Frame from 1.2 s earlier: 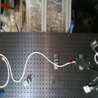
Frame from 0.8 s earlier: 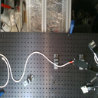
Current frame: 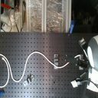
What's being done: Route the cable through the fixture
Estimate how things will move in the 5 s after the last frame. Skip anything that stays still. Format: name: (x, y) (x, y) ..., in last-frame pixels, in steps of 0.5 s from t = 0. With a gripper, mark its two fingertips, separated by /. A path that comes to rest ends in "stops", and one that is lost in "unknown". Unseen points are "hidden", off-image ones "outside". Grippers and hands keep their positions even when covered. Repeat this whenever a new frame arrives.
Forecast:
robot's right gripper: (83, 64)/(83, 63) (77, 65)/(77, 64) (75, 65)/(75, 64) (73, 61)/(73, 61) (71, 61)/(72, 61) (71, 61)/(72, 60) (72, 60)/(72, 60) (73, 59)/(74, 58) (72, 58)/(73, 57) stops

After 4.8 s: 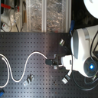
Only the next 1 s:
robot's right gripper: (72, 57)/(72, 57) (74, 56)/(75, 56) (73, 55)/(73, 55)

